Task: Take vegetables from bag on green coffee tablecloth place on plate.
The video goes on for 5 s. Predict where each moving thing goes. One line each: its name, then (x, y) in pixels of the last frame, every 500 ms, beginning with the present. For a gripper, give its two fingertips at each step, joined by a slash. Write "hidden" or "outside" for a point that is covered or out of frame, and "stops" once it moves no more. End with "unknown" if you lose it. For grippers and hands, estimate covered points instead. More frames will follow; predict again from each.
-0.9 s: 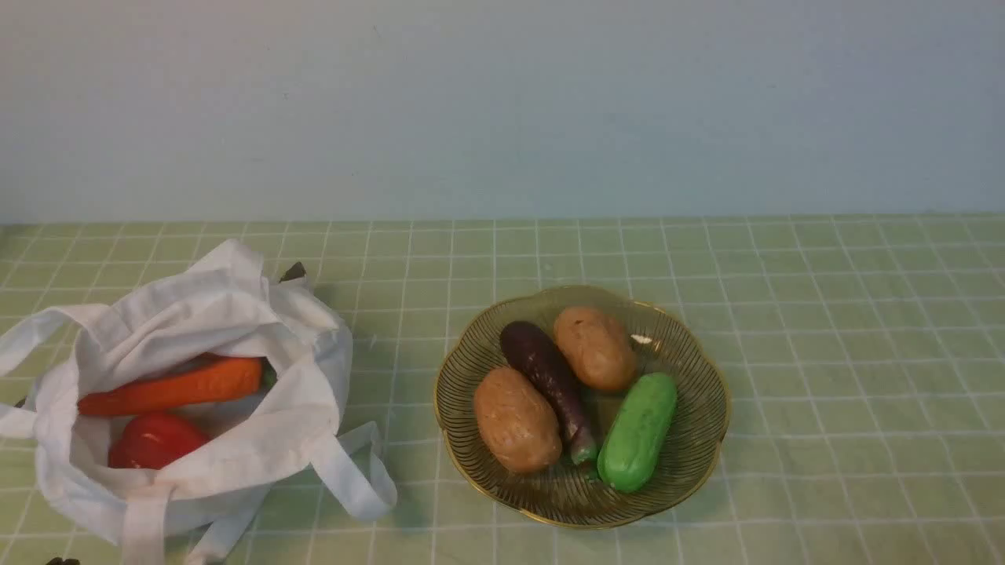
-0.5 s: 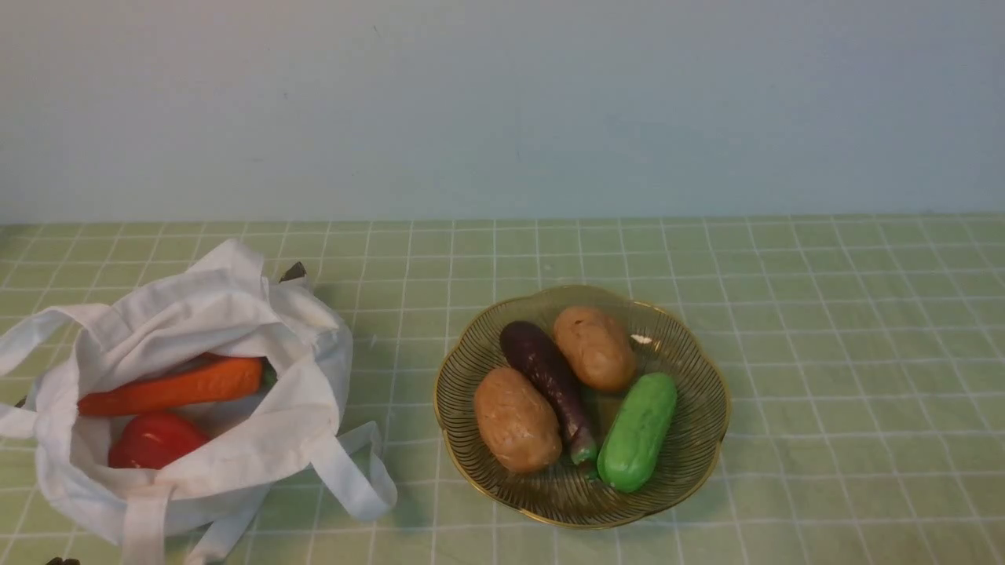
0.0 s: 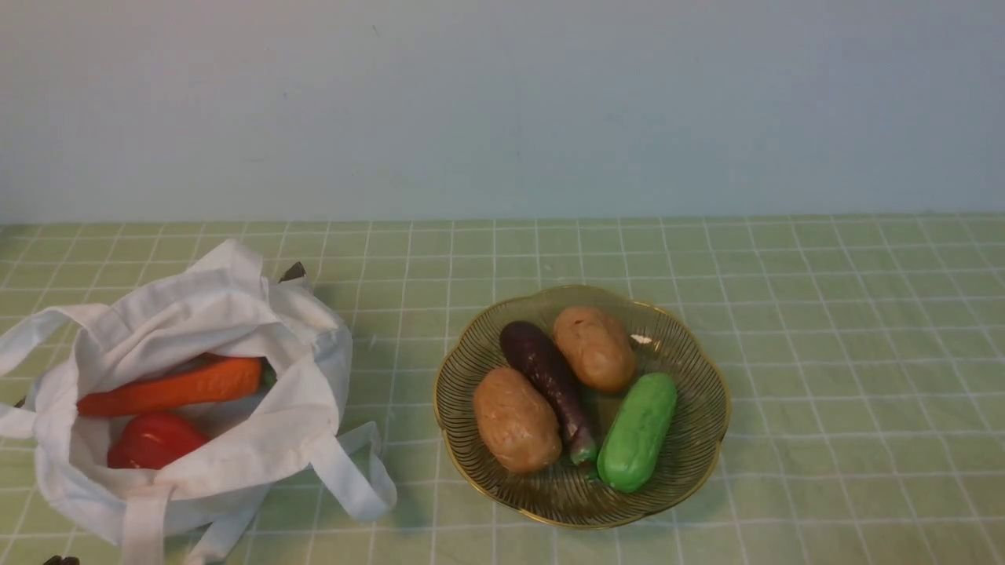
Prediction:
orange carrot with green leaves: (185, 386) (185, 386) (185, 386) (185, 386) (185, 386) (185, 386) (201, 382) (247, 381) (373, 357) (520, 323) (530, 336)
robot's left gripper: outside outside (65, 401)/(65, 401) (185, 421)/(185, 421) (177, 403)/(213, 427) (173, 377)/(217, 419) (195, 386)/(215, 404) (193, 398)/(220, 413) (442, 358)/(466, 373) (507, 354)/(541, 355) (500, 353)/(570, 366)

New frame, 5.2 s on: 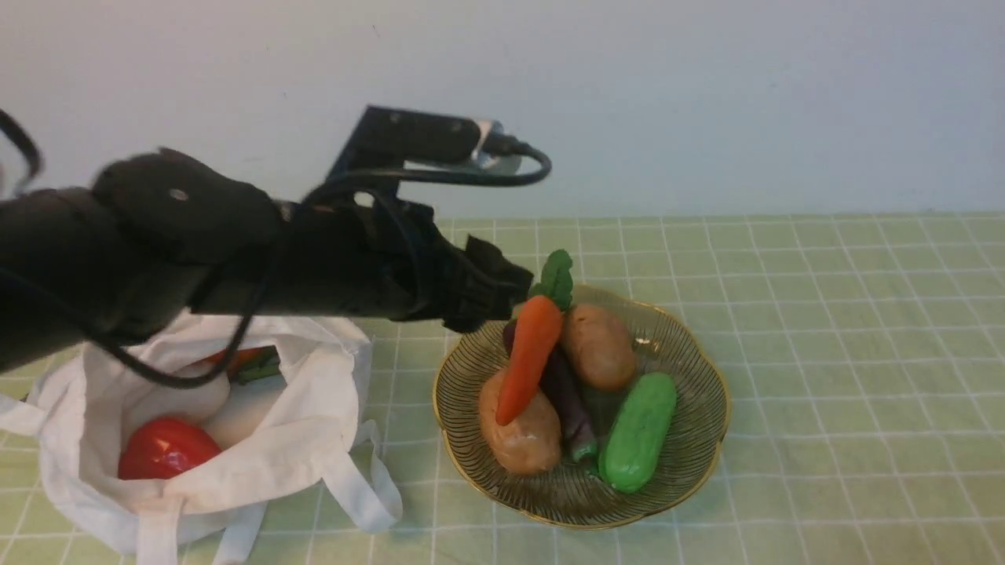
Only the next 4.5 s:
orange carrot with green leaves: (534, 341) (507, 344) (476, 364) stops
robot's left gripper: (490, 269)/(533, 282) (338, 160)/(338, 160) (67, 212)/(67, 212) (6, 143)/(6, 143) outside outside outside stops

